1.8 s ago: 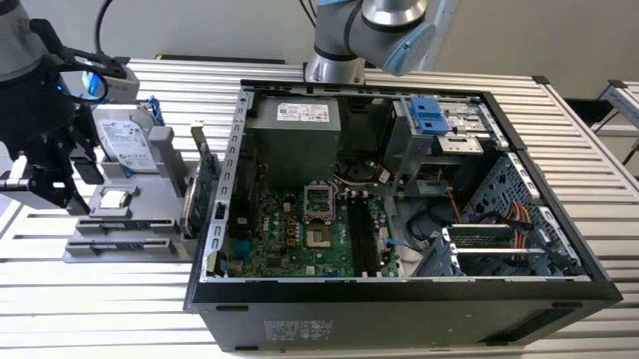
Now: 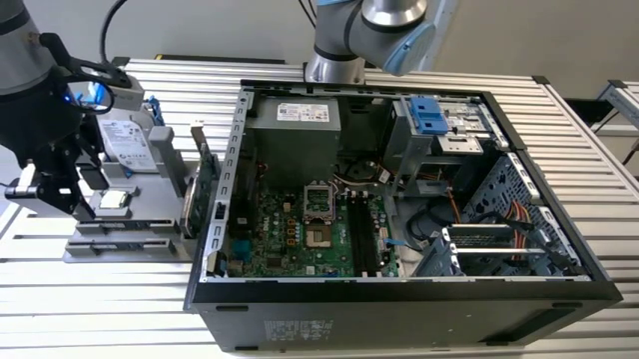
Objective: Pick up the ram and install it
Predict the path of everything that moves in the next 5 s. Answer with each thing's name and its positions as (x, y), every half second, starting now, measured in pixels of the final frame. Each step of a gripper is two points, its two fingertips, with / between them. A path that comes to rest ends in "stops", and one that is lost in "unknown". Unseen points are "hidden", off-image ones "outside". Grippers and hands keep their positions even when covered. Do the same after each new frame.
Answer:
gripper: (101, 171)/(76, 225) (103, 172)/(76, 226) (105, 174)/(79, 228) (106, 177)/(81, 231) (107, 178)/(82, 232) (109, 180)/(84, 234) (110, 183)/(86, 236) (112, 185)/(89, 238) (114, 187)/(91, 241) (115, 190)/(92, 243) (116, 192)/(94, 245)

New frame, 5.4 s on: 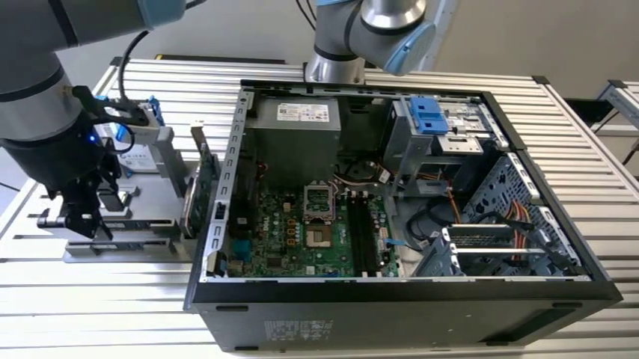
gripper: (117, 194)/(95, 247) (118, 196)/(96, 249) (119, 199)/(97, 252) (120, 200)/(98, 253) (121, 202)/(99, 255) (122, 204)/(101, 257) (123, 205)/(102, 258) (123, 207)/(103, 259) stops

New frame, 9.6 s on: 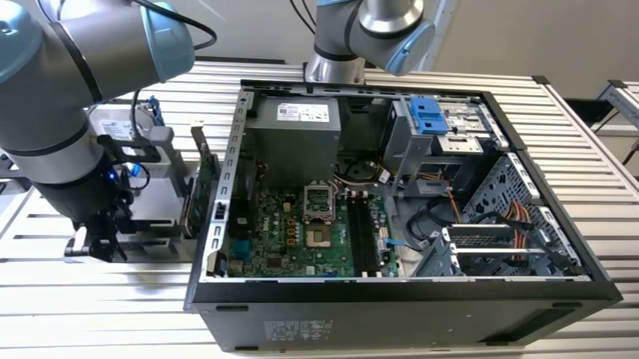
gripper: (129, 218)/(111, 269) (129, 218)/(111, 269) (129, 218)/(111, 270) (129, 218)/(111, 270) (123, 247)/(123, 247) (123, 247)/(123, 247) (123, 247)/(123, 247) (123, 247)/(123, 247) (123, 247)/(123, 247) stops

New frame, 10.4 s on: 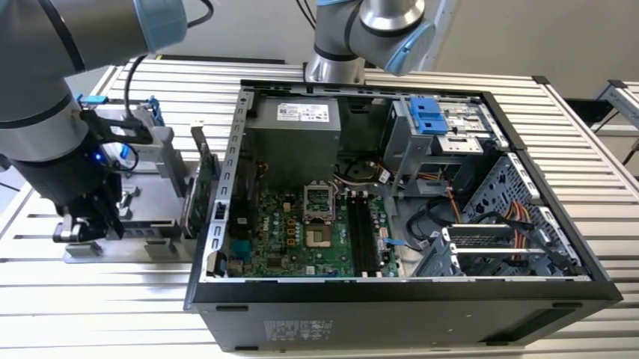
RAM stick: (112, 233) (111, 232) (110, 231) (109, 227) (107, 225) (105, 224) (104, 222) (102, 220) (100, 218) stops
gripper: (115, 234)/(115, 234) (113, 233)/(113, 233) (112, 231)/(112, 231) (110, 228)/(110, 228) (108, 226)/(108, 226) (107, 224)/(107, 224) (106, 222)/(106, 222) (104, 220)/(104, 220) (103, 218)/(103, 218) stops

